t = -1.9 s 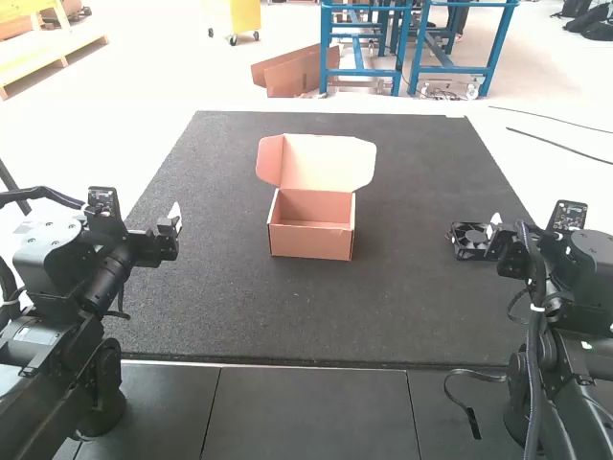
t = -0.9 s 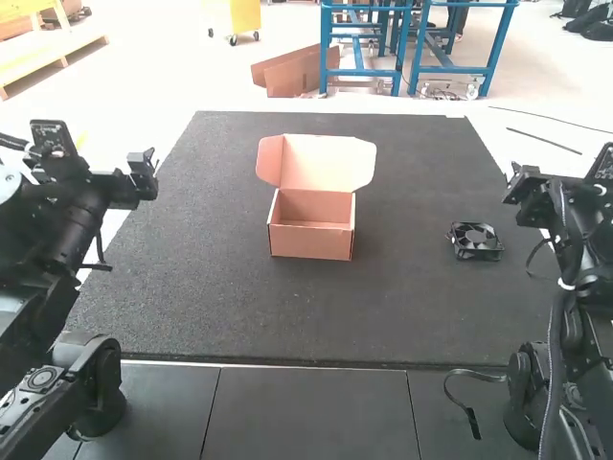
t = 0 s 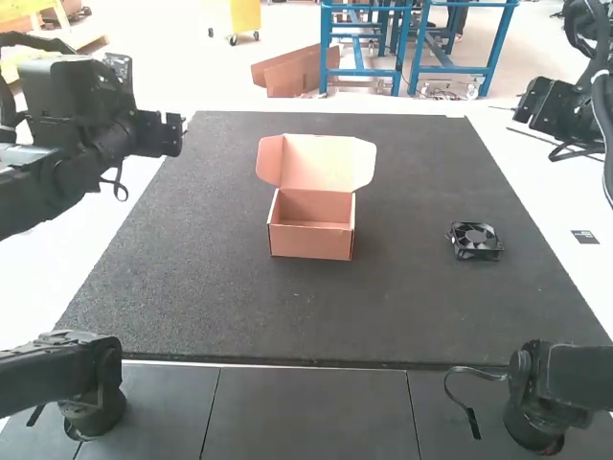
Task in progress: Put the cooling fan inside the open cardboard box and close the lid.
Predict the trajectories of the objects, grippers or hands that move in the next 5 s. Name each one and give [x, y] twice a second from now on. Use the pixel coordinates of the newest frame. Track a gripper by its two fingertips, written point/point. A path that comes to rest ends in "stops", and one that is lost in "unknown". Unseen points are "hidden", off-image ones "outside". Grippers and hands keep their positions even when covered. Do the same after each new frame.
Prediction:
robot's left gripper: [127, 116]/[182, 120] [177, 132]/[226, 143] [187, 136]/[235, 147] [171, 135]/[221, 143] stops
robot's right gripper: [516, 109]/[566, 123] [497, 173]/[546, 175] [509, 213]/[553, 214] [508, 240]/[550, 240] [496, 224]/[535, 223] [489, 230]/[527, 230] [491, 234]/[530, 234] [493, 235]/[532, 236] [491, 240]/[530, 240] [491, 239]/[530, 240] [492, 248]/[531, 250]

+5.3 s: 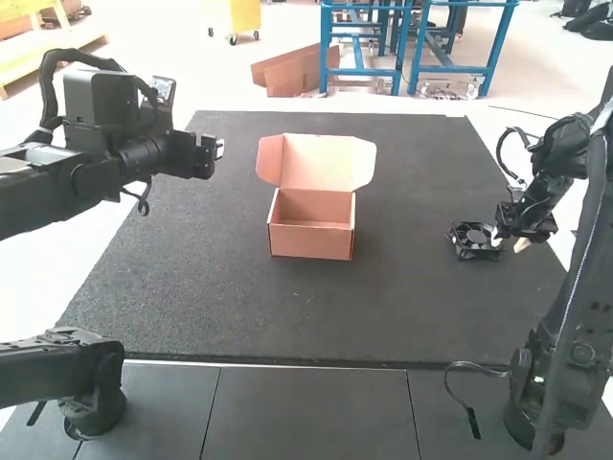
black cooling fan: [476, 241] [477, 241] [480, 224] [488, 187] [448, 176] [374, 186] [332, 193] [313, 198] [313, 192] [316, 191] [314, 204]
robot's left gripper: [171, 139]/[221, 146] [171, 142]/[221, 150] [172, 145]/[221, 153] [174, 156]/[222, 164] [174, 158]/[222, 166] [174, 158]/[222, 166] [171, 157]/[220, 165] stops
robot's right gripper: [496, 246]/[515, 248] [497, 246]/[497, 246] [498, 236]/[498, 236] [514, 195]/[514, 195] [475, 189]/[475, 189] [395, 206]/[395, 206] [352, 212]/[352, 212] [337, 211]/[337, 211] [331, 203]/[331, 203] [337, 198]/[337, 198] [335, 211]/[335, 211]

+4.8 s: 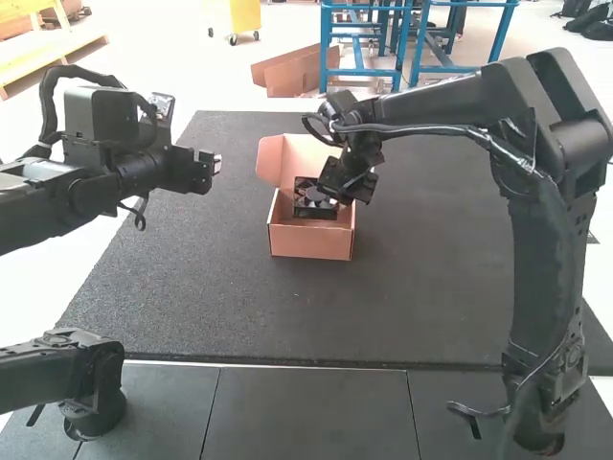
black cooling fan: [316, 198] [310, 213] [298, 226] stops
robot's left gripper: [169, 153]/[218, 161] [168, 153]/[217, 161] [166, 151]/[215, 158] [164, 150]/[214, 157] [165, 152]/[215, 159] [188, 148]/[233, 152] [199, 150]/[241, 152] [235, 162]/[274, 161] stops
robot's right gripper: [336, 204]/[336, 204] [330, 220]/[330, 220] [310, 203]/[337, 211] [303, 177]/[337, 187] [340, 162]/[377, 159] [354, 147]/[390, 140] [352, 153]/[386, 149] [357, 146]/[391, 146] [361, 145]/[387, 147] [362, 158]/[373, 159] [363, 155]/[365, 156]

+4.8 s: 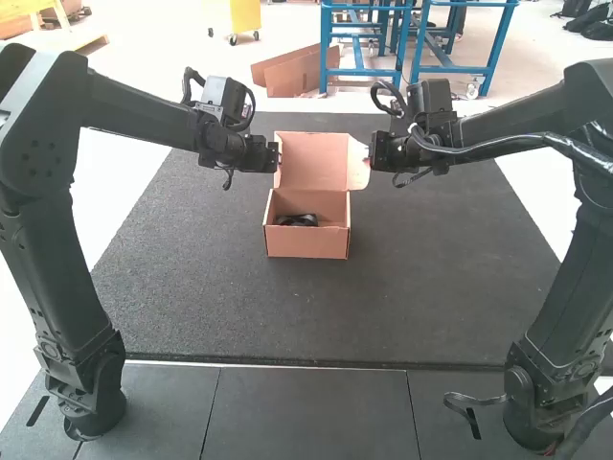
cardboard box with hinged lid: [311, 195] [308, 195] [307, 195] [307, 198] [307, 201] [307, 207] [306, 213] [310, 219] [310, 220] [310, 228] [310, 228]
robot's left gripper: [238, 163]/[277, 161] [238, 163]/[277, 161] [238, 166]/[277, 164] [235, 169]/[274, 166] [232, 174]/[272, 172] [226, 174]/[267, 172] [221, 177]/[262, 175] [217, 163]/[260, 160] [237, 153]/[279, 152] [263, 190]/[303, 195] [271, 214]/[310, 222]
robot's right gripper: [363, 156]/[369, 157] [346, 157]/[348, 157] [339, 160]/[340, 160] [333, 173]/[334, 173] [337, 187]/[338, 187] [337, 209]/[338, 209] [341, 219]/[343, 219] [324, 212]/[359, 206] [341, 175]/[378, 172] [351, 141]/[391, 140] [359, 149]/[398, 149]

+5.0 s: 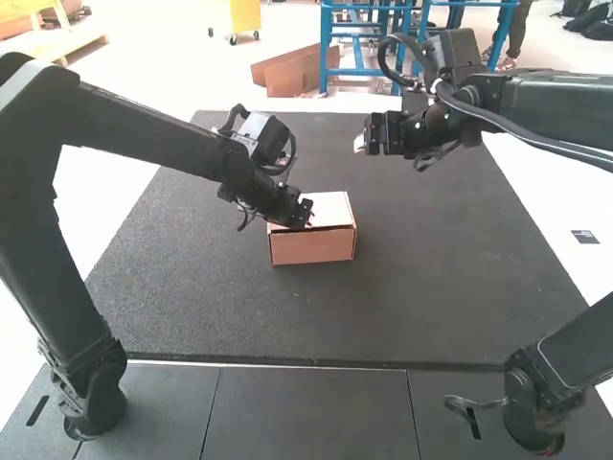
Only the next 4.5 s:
robot's left gripper: [271, 214]/[310, 222] [268, 216]/[307, 227] [264, 210]/[304, 226] [233, 122]/[279, 127] [181, 60]/[234, 64] [130, 99]/[189, 101] [96, 145]/[157, 141] [92, 157]/[155, 154] [125, 196]/[181, 198] [102, 217]/[156, 206]
robot's right gripper: [359, 149]/[398, 149] [368, 152]/[407, 154] [378, 142]/[418, 145] [390, 123]/[431, 130] [425, 88]/[470, 92] [455, 129]/[505, 131] [458, 170]/[508, 170] [462, 190]/[513, 190] [462, 210]/[512, 209] [458, 222]/[507, 221]

